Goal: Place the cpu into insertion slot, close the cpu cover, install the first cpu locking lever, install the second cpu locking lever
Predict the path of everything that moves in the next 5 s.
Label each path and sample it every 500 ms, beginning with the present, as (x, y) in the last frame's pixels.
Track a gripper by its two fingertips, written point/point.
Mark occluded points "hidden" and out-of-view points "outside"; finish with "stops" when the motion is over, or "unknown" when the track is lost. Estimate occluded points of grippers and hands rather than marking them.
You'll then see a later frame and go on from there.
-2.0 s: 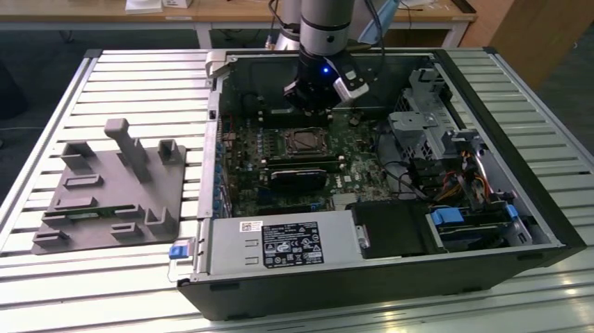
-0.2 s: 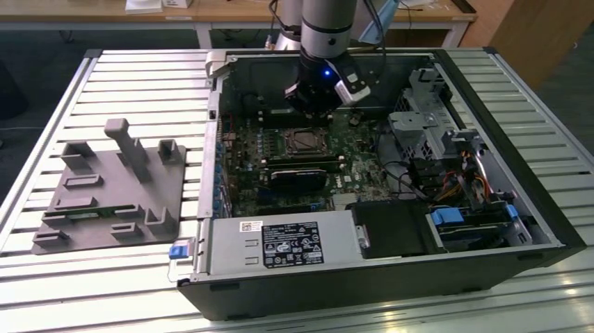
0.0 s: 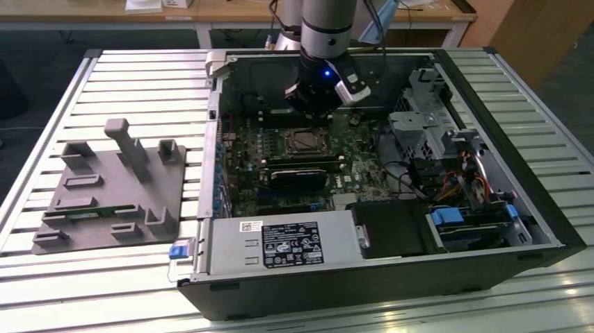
gripper: (313, 129)/(313, 129) (313, 128)/(313, 128) (314, 121)/(314, 121) (315, 123)/(314, 123) (316, 127)/(315, 127) (317, 132)/(316, 132) (315, 132)/(315, 132) (315, 134)/(315, 134) (316, 139)/(315, 139) (315, 143)/(315, 143) (315, 148)/(315, 148)

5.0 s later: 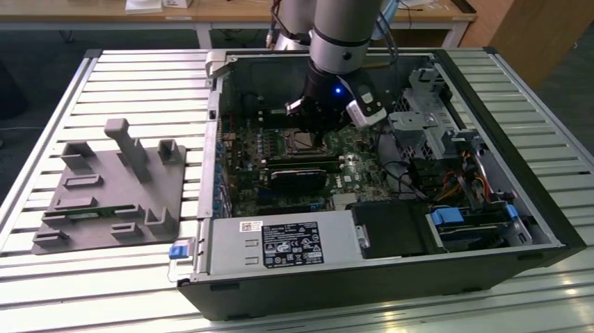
gripper: (315, 148)/(315, 148) (313, 149)/(313, 149) (306, 149)/(306, 149) (304, 150)/(304, 150) (302, 151)/(302, 151) (300, 152)/(299, 152) (299, 154)/(299, 154) (299, 154)/(298, 154) (296, 155)/(296, 155) stops

